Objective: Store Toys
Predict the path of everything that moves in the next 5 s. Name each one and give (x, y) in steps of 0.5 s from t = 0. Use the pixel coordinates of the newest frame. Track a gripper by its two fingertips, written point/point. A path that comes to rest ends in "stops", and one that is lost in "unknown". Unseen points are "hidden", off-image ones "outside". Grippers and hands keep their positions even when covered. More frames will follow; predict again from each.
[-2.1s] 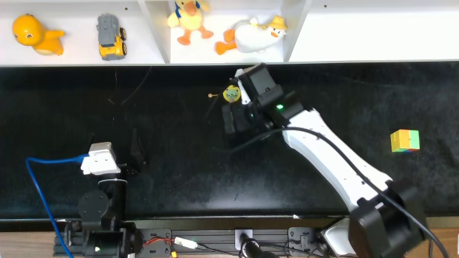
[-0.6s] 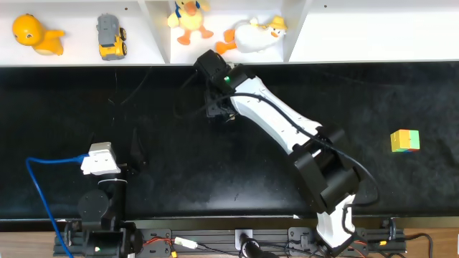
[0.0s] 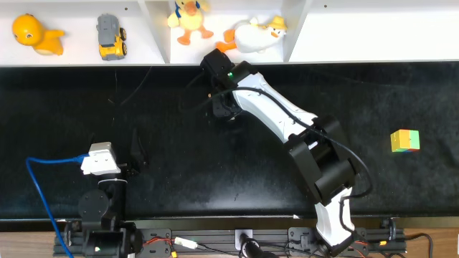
yellow rattle drum with wooden handle: (232, 101) (233, 104) (234, 106) (252, 116) (282, 130) (327, 104) (334, 80) (331, 63) (328, 47) (327, 35) (328, 29)
robot's right gripper: (222, 110)/(235, 109) (227, 110)/(230, 110) (234, 119)/(234, 119) (234, 129)/(234, 129) (268, 143)/(268, 143) (324, 119)/(324, 119) (330, 95)/(330, 95) (327, 77)/(327, 77) (324, 59)/(324, 59) (323, 44)/(323, 44) (321, 39)/(321, 39)

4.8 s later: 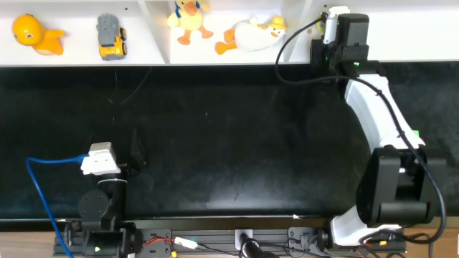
robot's right gripper: (322, 41)/(322, 41) (322, 36)/(322, 36) (321, 38)/(321, 38) (312, 39)/(329, 41) (312, 47)/(348, 51) (331, 93)/(371, 104) (346, 107)/(388, 119) (398, 116)/(433, 140) (384, 117)/(420, 132) (394, 134)/(432, 147) (398, 138)/(433, 152)

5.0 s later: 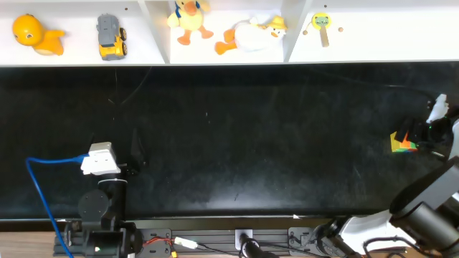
multicolored puzzle cube: (405, 141) (405, 141) (405, 141) (405, 141) (403, 142) (400, 142) (396, 141) (394, 118) (400, 99) (404, 87) (406, 72)
robot's right gripper: (398, 138)/(433, 152) (392, 136)/(425, 149) (388, 130)/(416, 139) (385, 133)/(409, 140) (386, 132)/(403, 137) (387, 133)/(401, 137) (385, 133)/(399, 138) (377, 107)/(392, 111) (392, 88)/(409, 90) (418, 52)/(437, 54) (409, 50)/(428, 51)

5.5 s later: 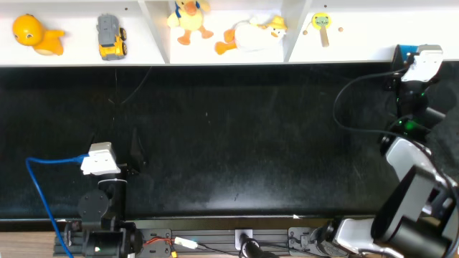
multicolored puzzle cube: (407, 57) (403, 42) (402, 33) (397, 30) (392, 27) stops
robot's right gripper: (398, 47)/(416, 48) (394, 31)/(410, 30) (393, 22)/(409, 21) (386, 15)/(401, 13) (377, 16)/(403, 13) (371, 23)/(403, 22) (380, 35)/(417, 34) (354, 56)/(395, 52) (290, 78)/(324, 60) (273, 89)/(303, 67) (284, 119)/(320, 96)

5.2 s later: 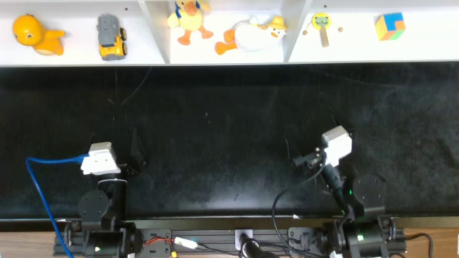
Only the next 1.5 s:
robot's right gripper: (285, 131)/(322, 112) (290, 139)/(326, 126) (295, 136)/(332, 126) (295, 136)/(332, 126)

